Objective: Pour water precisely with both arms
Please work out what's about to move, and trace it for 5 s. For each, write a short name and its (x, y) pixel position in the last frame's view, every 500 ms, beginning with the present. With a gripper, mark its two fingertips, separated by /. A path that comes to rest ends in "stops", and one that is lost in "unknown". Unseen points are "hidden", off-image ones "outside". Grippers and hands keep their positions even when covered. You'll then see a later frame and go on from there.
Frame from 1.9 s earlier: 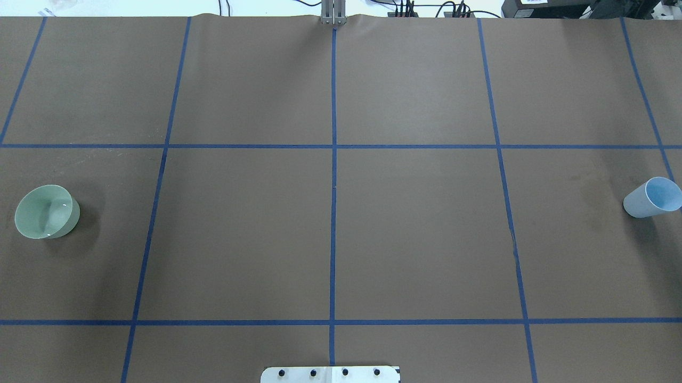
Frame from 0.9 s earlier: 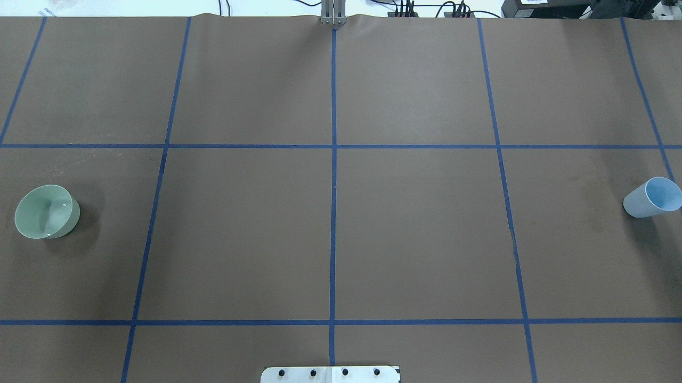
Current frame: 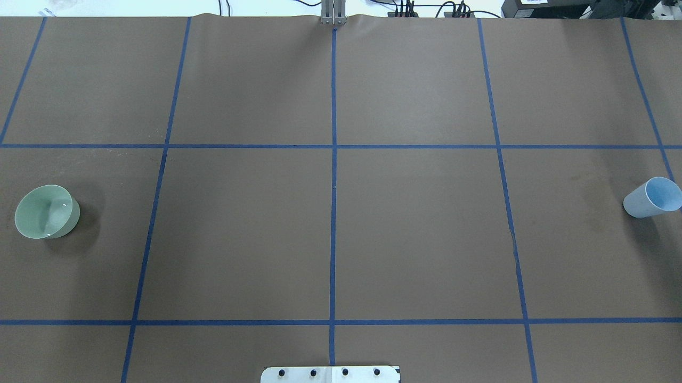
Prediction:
pale green bowl: (47, 212) (47, 212) (47, 212) (47, 212) (47, 212) (52, 203) (66, 180) (103, 154) (226, 136) (304, 147) (326, 159)
robot's left gripper: outside outside outside/(9, 194) outside/(34, 208) (6, 215)/(40, 215) (26, 217)/(28, 217) (37, 211)/(38, 211) (66, 160)/(68, 159) (200, 148)/(202, 147) (287, 157)/(288, 157) (301, 171)/(303, 170)

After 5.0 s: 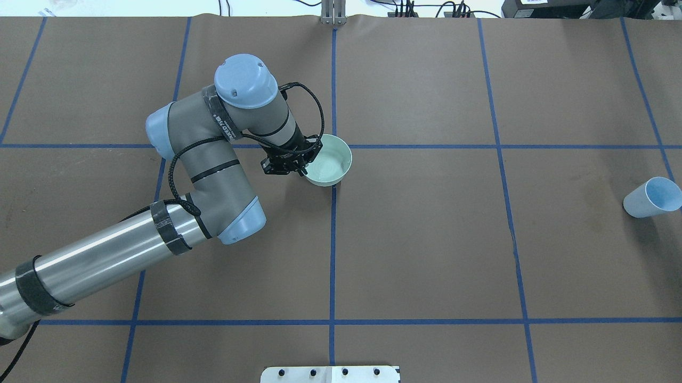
robot's left gripper: (302, 171)/(303, 170) (310, 179)/(311, 178) (302, 179)/(321, 170) (289, 152)/(327, 133) (275, 143)/(316, 121) (263, 148)/(304, 126) (257, 152)/(298, 130) (256, 154)/(296, 132) (256, 155)/(296, 133) (251, 158)/(291, 137) (249, 160)/(289, 139)
robot's right gripper: outside outside outside outside outside outside outside outside (678, 219)/outside (658, 228)/outside (646, 223)/outside

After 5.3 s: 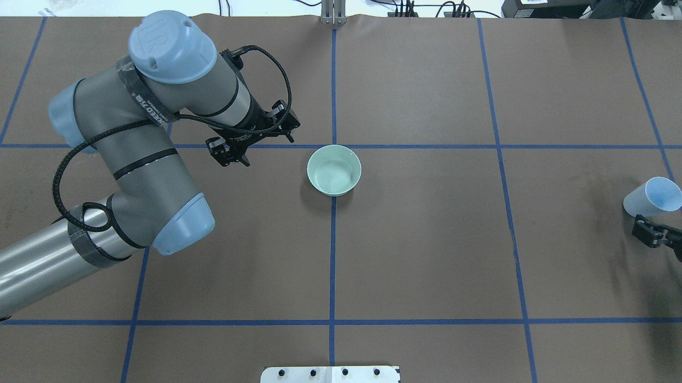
light blue cup: (652, 198) (652, 198) (652, 198) (652, 198) (652, 198) (652, 198) (652, 197) (651, 194) (652, 193) (654, 190) (662, 175)
robot's right gripper: (640, 219)/outside (633, 217)/(677, 220) (627, 216)/(671, 218) (628, 210)/(672, 213) (628, 202)/(672, 205) (628, 198)/(673, 202) (625, 197)/(669, 201) (623, 195)/(667, 199) (623, 193)/(666, 197) (627, 191)/(669, 195) (638, 182)/(671, 186)

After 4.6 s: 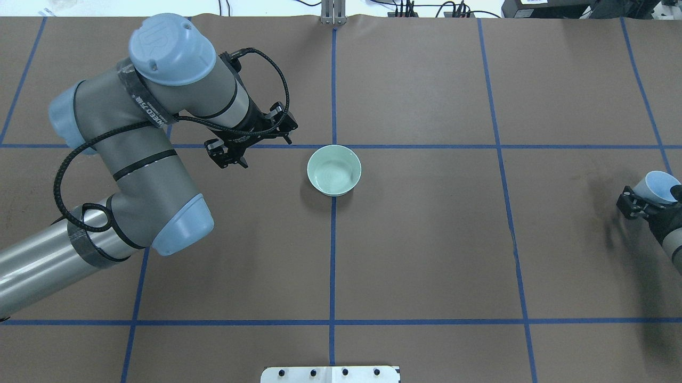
light blue cup: (654, 189) (665, 171) (653, 143) (602, 109) (528, 100) (476, 123) (441, 144) (409, 155) (378, 166) (365, 180) (365, 192)
robot's left gripper: (247, 162)/(287, 141) (247, 162)/(287, 141) (242, 162)/(282, 141) (227, 164)/(268, 144) (208, 161)/(250, 144) (167, 150)/(211, 137) (126, 138)/(171, 131) (90, 127)/(136, 123) (72, 124)/(118, 122) (66, 125)/(113, 122) (65, 125)/(111, 122)
robot's right gripper: (628, 190)/(669, 194) (640, 178)/(674, 181) (636, 147)/(670, 146) (578, 118)/(609, 108) (499, 104)/(525, 90) (456, 136)/(477, 119) (415, 167)/(434, 146) (372, 178)/(392, 155) (357, 182)/(377, 158) (360, 193)/(378, 169) (355, 205)/(373, 182)

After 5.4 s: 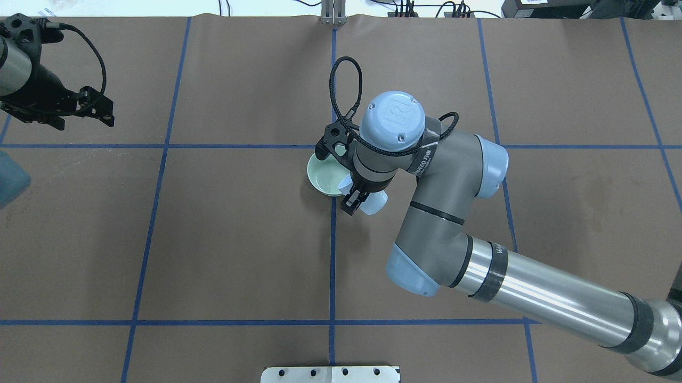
light blue cup: (362, 194) (355, 189) (352, 186) hidden hidden hidden (367, 139) (427, 112) (528, 107) (630, 102) hidden
robot's right gripper: (354, 207)/(371, 183) (346, 201)/(364, 179) (349, 203)/(368, 180) (352, 202)/(370, 179) (347, 198)/(365, 175) (346, 185)/(363, 163) (351, 149)/(372, 126) (407, 109)/(436, 91) (532, 82)/(570, 70) (602, 100)/(640, 99) (664, 131)/outside

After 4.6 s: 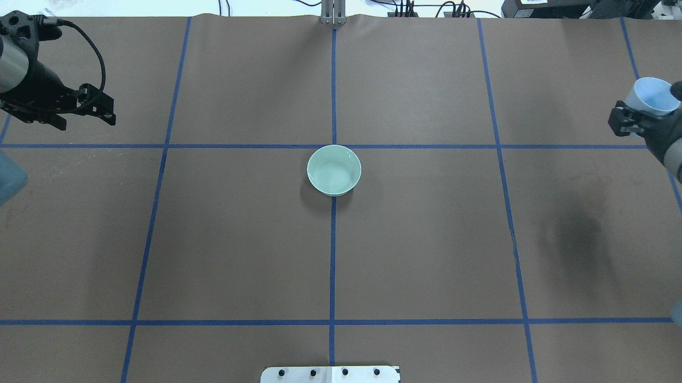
light blue cup: (650, 101) hidden (676, 155) (666, 171) (665, 180) (664, 188) (661, 190) stops
robot's right gripper: (618, 106)/(656, 106) (670, 136)/outside (652, 155)/outside (643, 169)/(676, 172) (640, 180)/(672, 182) (643, 185)/(675, 187) (641, 186)/(681, 187) (639, 186)/outside (649, 189)/outside (647, 185)/outside (665, 154)/outside

